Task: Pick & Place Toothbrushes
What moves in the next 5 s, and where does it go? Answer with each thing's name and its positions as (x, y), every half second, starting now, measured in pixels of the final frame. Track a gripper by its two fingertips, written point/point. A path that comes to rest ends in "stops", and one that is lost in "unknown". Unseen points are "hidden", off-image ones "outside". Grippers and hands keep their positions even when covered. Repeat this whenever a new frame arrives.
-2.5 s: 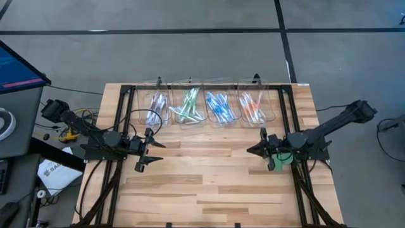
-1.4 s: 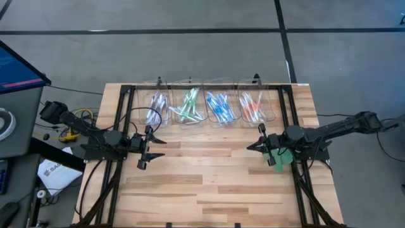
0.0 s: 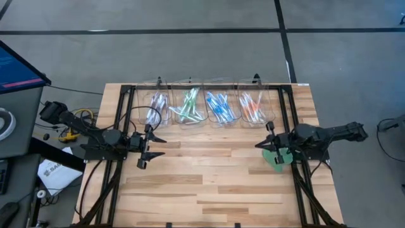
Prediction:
robot's left gripper: (167, 142)/(165, 153) (167, 144)/(165, 154) (167, 145)/(165, 155) (166, 149)/(166, 151) (166, 153)/(166, 153) (164, 157)/(164, 157) (162, 149)/(162, 149) (160, 145)/(160, 145) (158, 145)/(158, 145) (158, 144)/(158, 144) (158, 141)/(158, 141)

